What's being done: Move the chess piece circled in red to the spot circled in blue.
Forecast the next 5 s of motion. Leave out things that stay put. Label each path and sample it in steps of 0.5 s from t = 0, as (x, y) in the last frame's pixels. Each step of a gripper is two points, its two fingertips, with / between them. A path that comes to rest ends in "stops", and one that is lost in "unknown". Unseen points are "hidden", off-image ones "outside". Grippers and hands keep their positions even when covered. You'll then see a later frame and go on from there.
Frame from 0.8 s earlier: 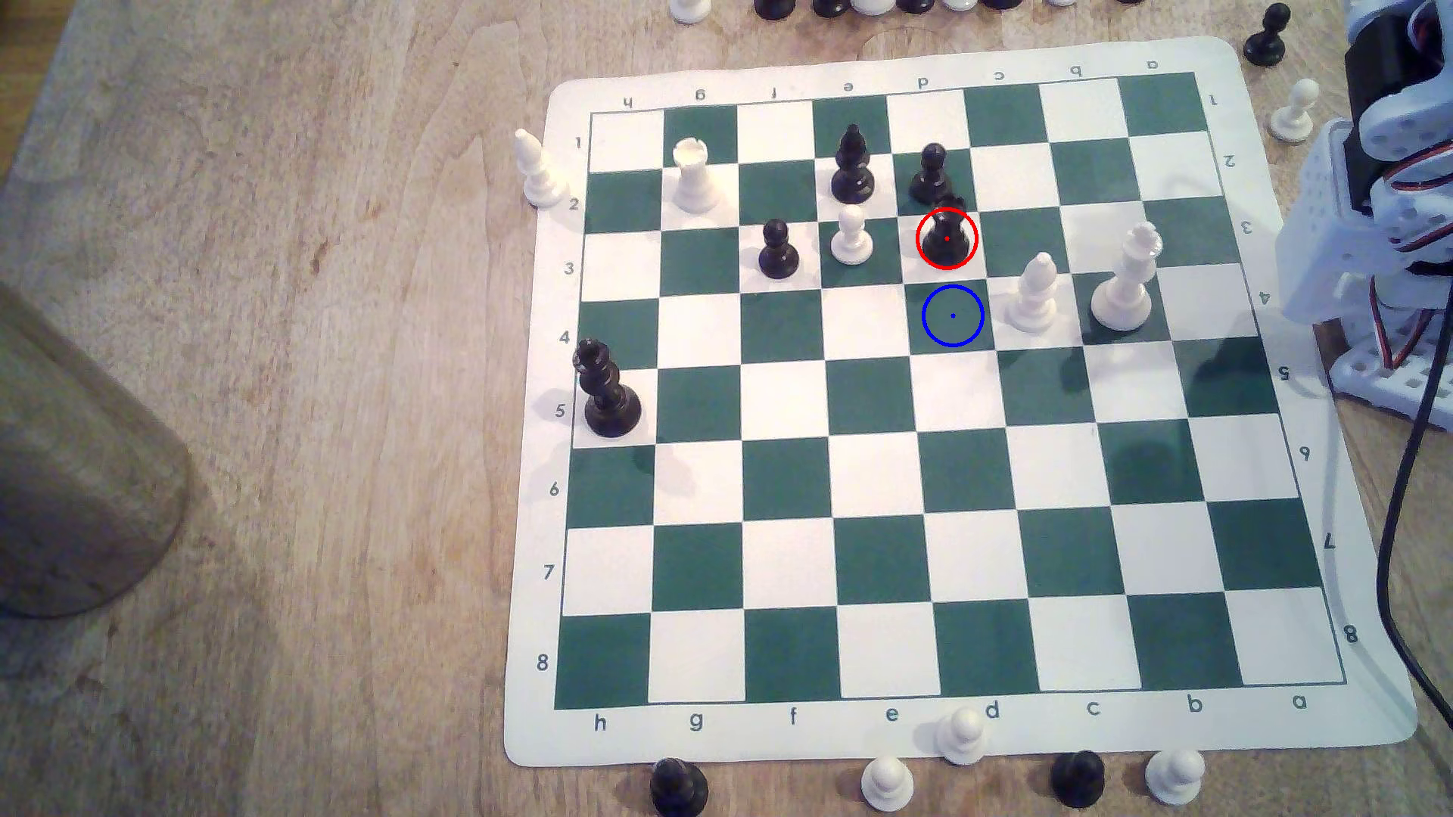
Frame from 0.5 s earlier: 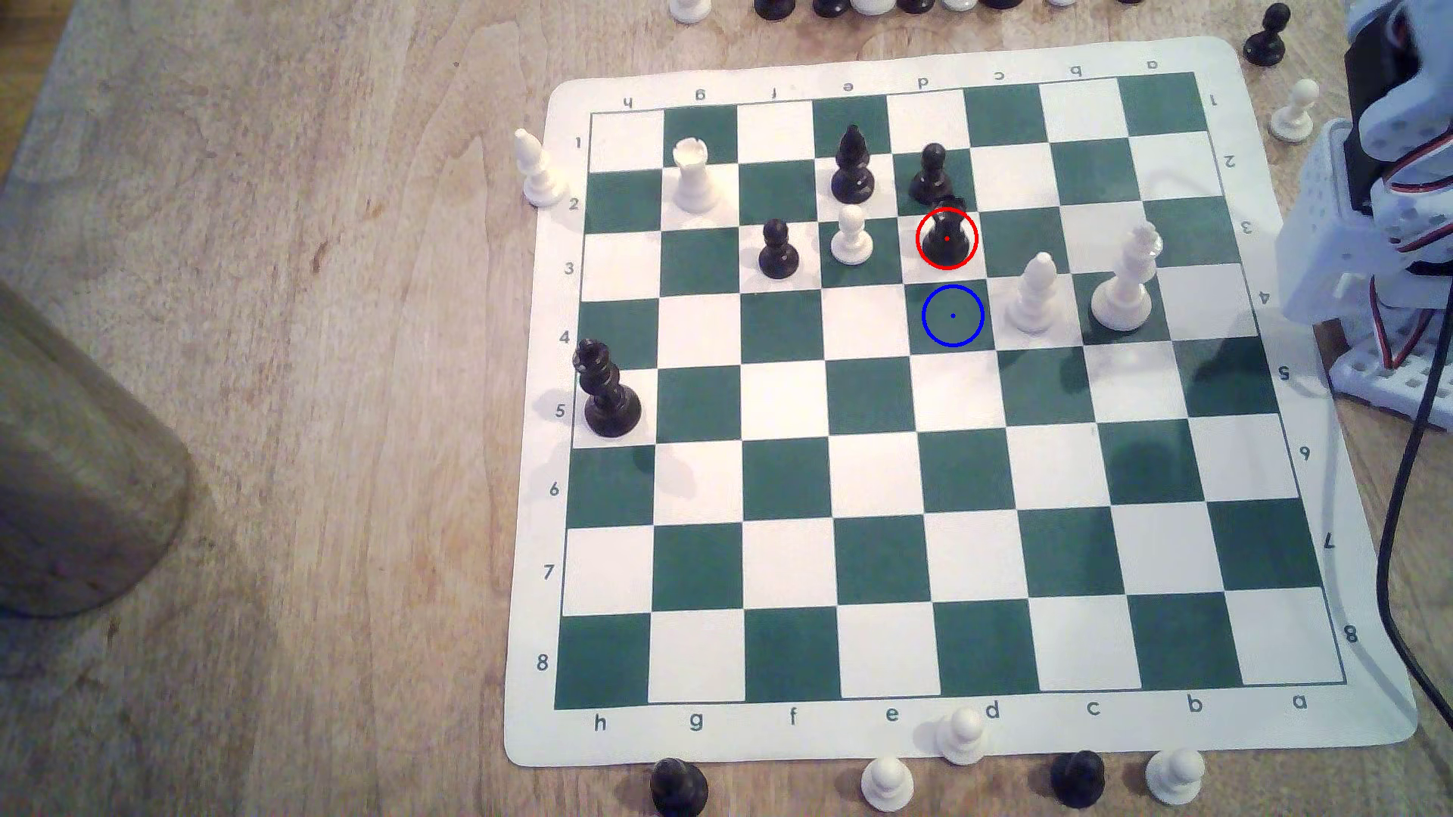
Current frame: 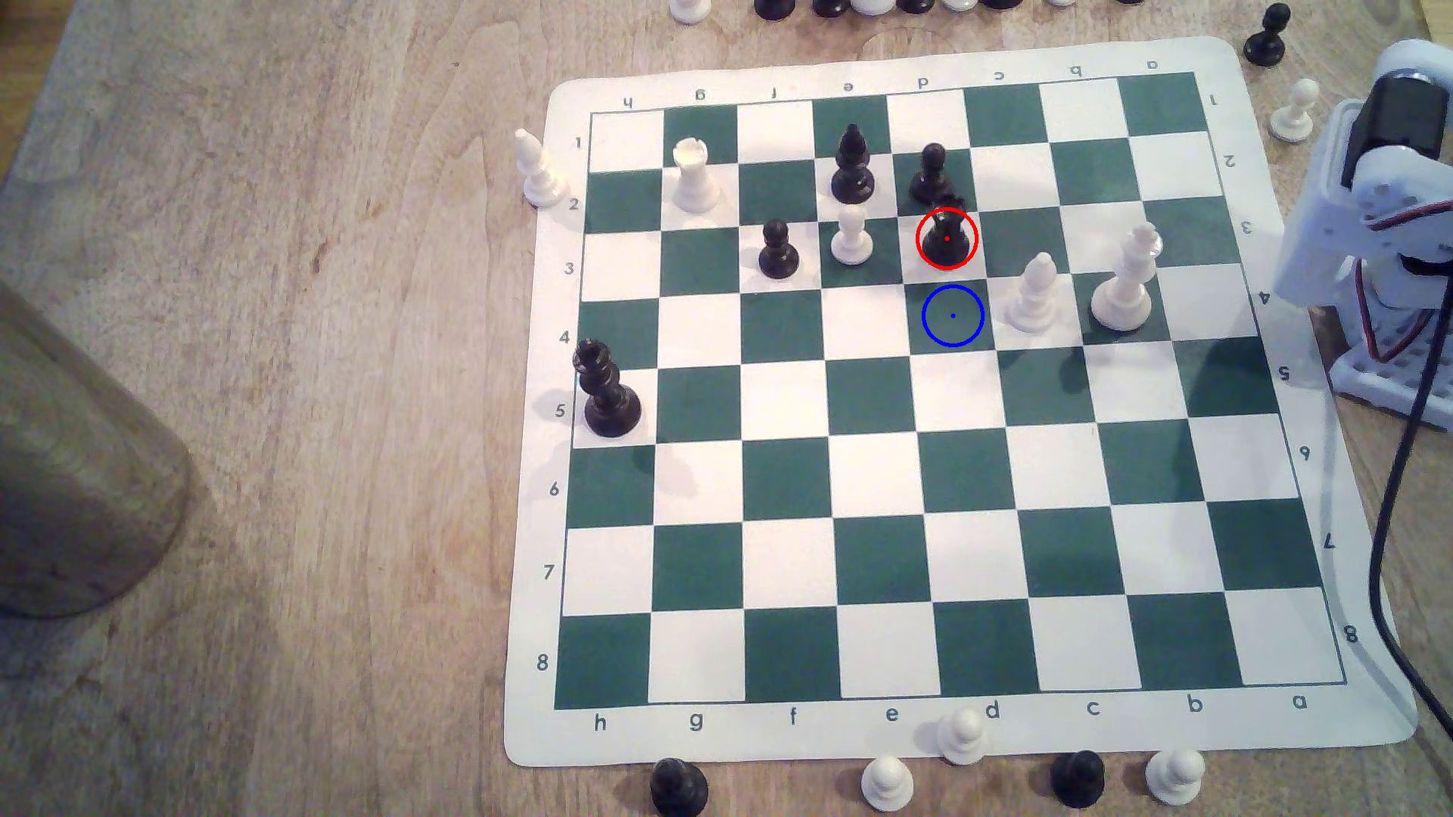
gripper: outside outside outside (1025, 9)/(1024, 19) (1037, 150)/(1031, 176) (1006, 177)/(991, 210) (971, 202)/(954, 235) (939, 204)/(924, 234) (928, 209)/(915, 236) (923, 211)/(915, 230) (930, 189)/(924, 203)

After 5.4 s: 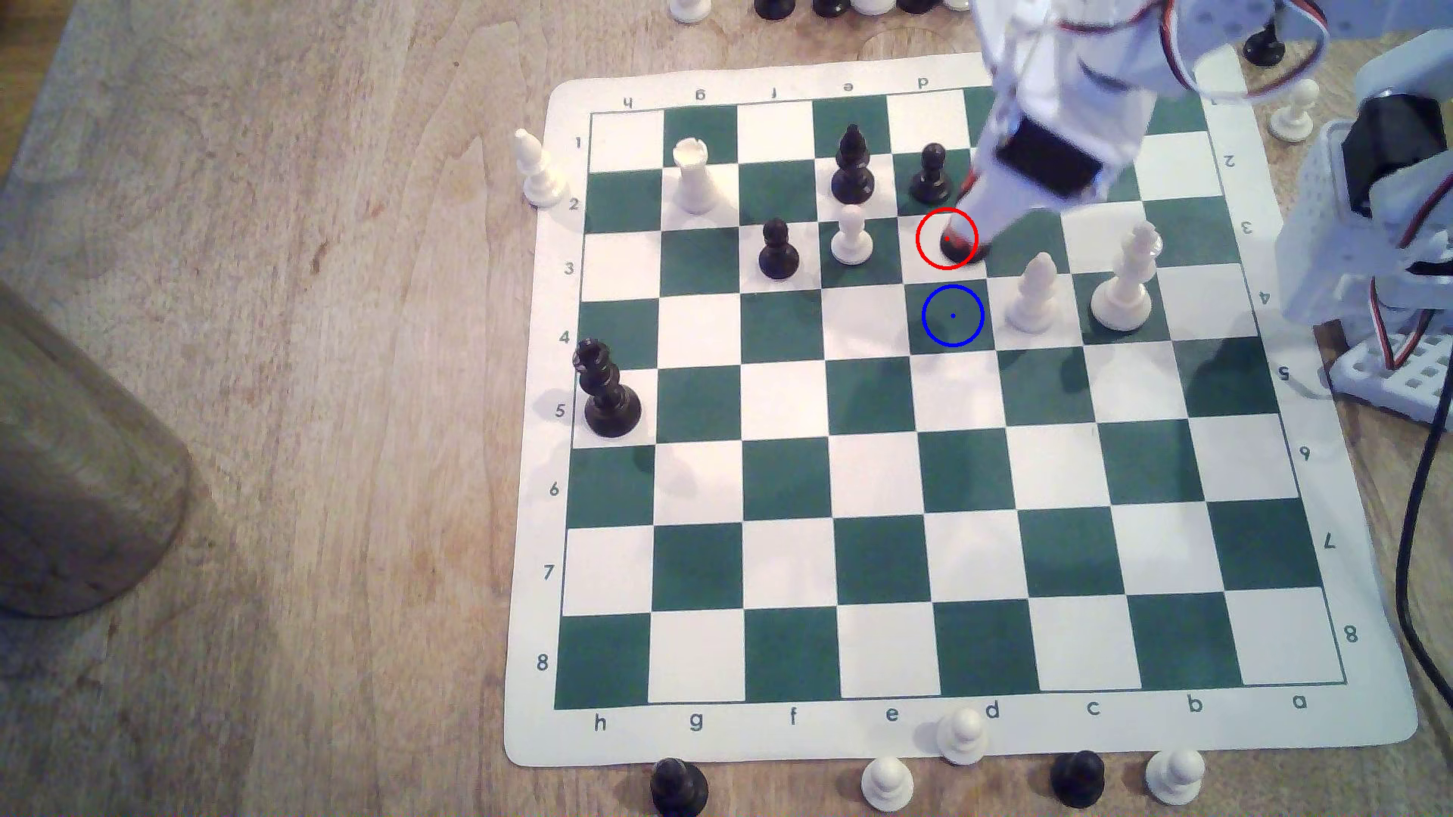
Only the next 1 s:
black chess piece: (969, 225) (938, 275) (949, 302)
gripper: (955, 201)/(951, 217) (918, 254)/(915, 270) (923, 287)/(920, 303)

